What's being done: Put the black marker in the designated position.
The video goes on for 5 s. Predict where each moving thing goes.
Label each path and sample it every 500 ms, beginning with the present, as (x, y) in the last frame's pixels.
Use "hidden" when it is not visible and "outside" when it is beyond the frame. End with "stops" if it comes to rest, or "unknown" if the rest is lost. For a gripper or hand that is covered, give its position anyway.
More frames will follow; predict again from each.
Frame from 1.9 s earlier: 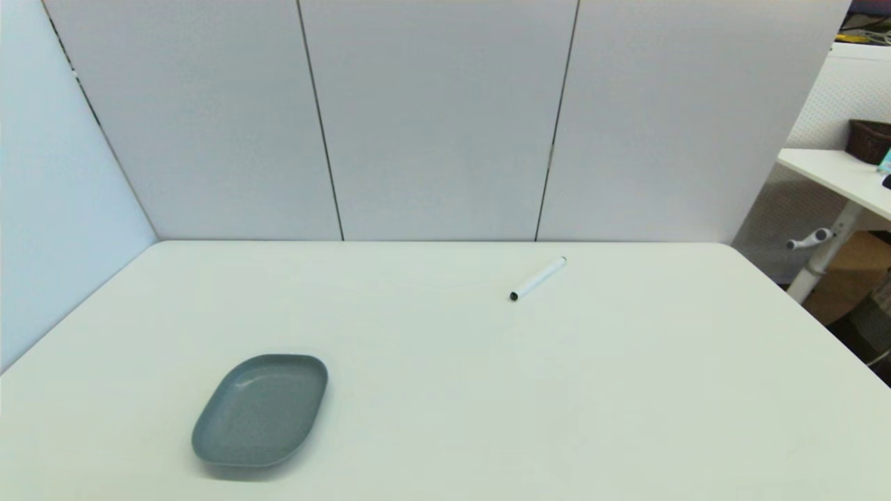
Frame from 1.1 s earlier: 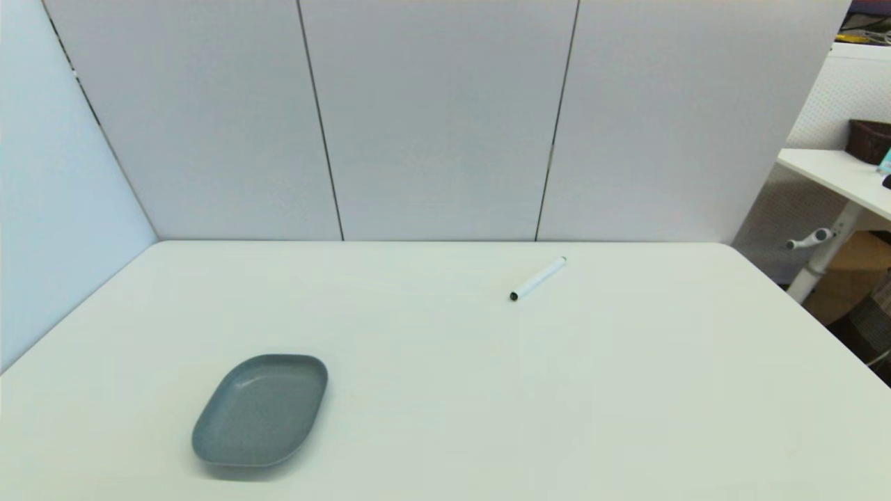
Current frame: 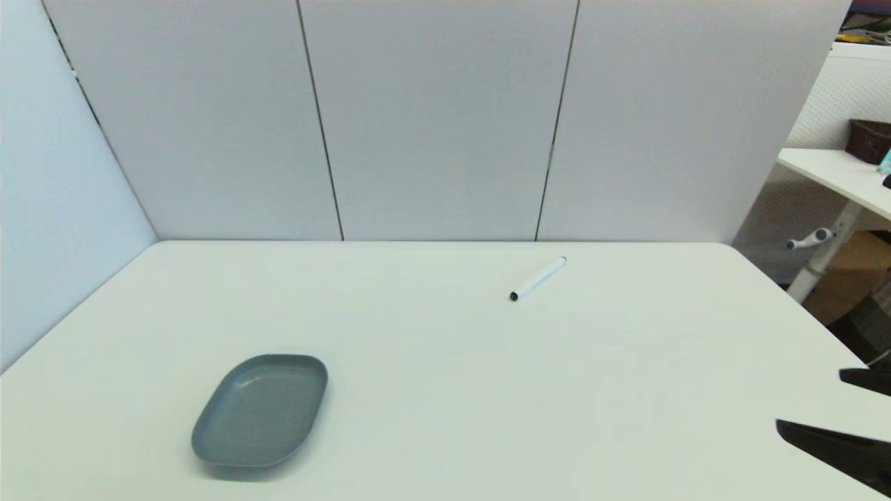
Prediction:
robot's right gripper: (828, 412) (645, 307) (566, 292) (563, 281) (546, 274) (540, 276) stops

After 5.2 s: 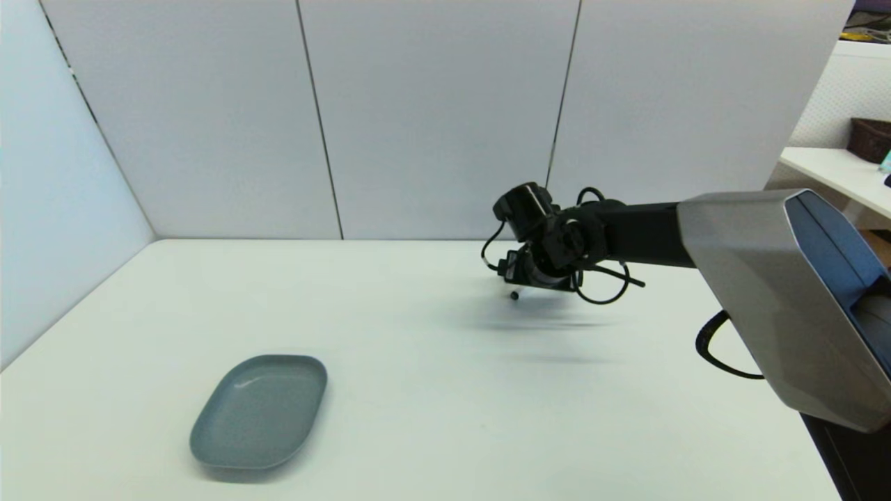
white marker with black ends: (539, 278) (539, 278) (535, 280) (508, 261) (423, 276) (359, 323) (321, 313) (300, 307) (293, 317) (294, 327) (298, 331)
robot's right gripper: (536, 279) (535, 278) (535, 278) (509, 256) (432, 277) (372, 345) (344, 316) (319, 302) (314, 325) (312, 333) (315, 335)

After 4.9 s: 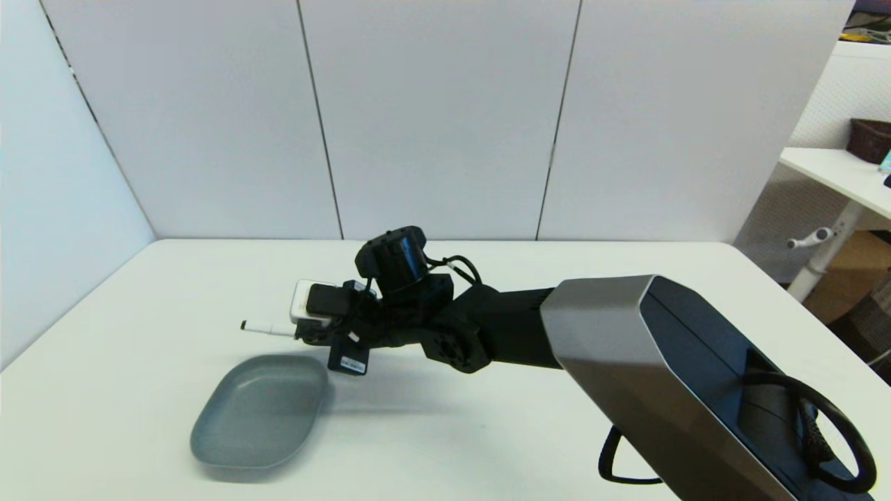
white marker with black ends: (295, 331) (306, 329) (316, 320) stops
robot's right gripper: (315, 334) (315, 335) (317, 333) (327, 311) (382, 247) (543, 203) (849, 309) outside outside outside outside

